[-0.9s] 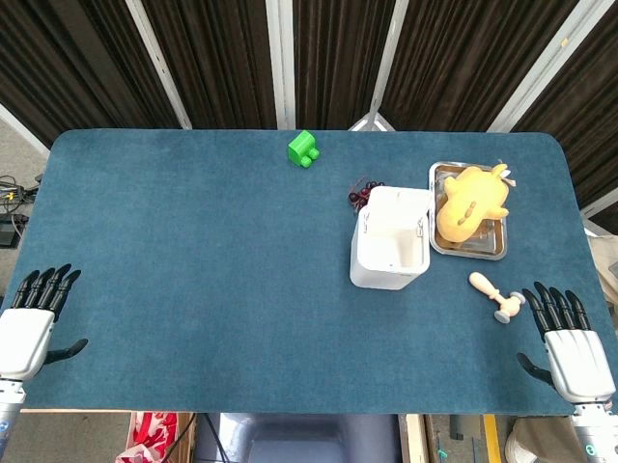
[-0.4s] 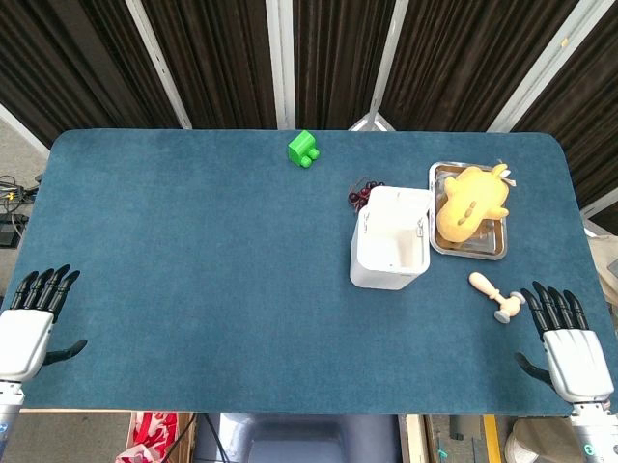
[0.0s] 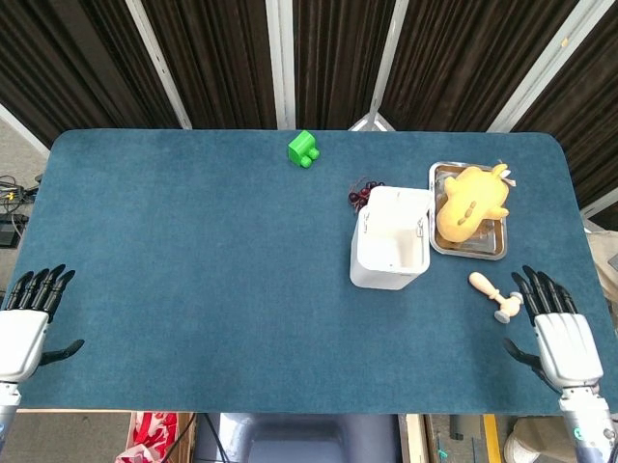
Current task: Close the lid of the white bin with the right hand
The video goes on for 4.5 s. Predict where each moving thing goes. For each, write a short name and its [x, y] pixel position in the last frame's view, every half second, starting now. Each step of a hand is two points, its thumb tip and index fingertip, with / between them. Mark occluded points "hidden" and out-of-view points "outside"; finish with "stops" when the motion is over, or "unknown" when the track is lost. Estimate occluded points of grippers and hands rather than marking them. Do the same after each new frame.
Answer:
white bin lid: [398, 207] [398, 207] [398, 207] [397, 209] [396, 216] [394, 224] [394, 233] [394, 238] stops
right robot hand: [506, 340]/[513, 273] [483, 276]/[488, 217] [450, 232]/[452, 181] [425, 221]/[424, 177] [419, 233]/[409, 205] [412, 252]/[398, 226] [410, 274]/[397, 243] [409, 289]/[395, 255] [411, 289]/[398, 250] [422, 287]/[412, 229]

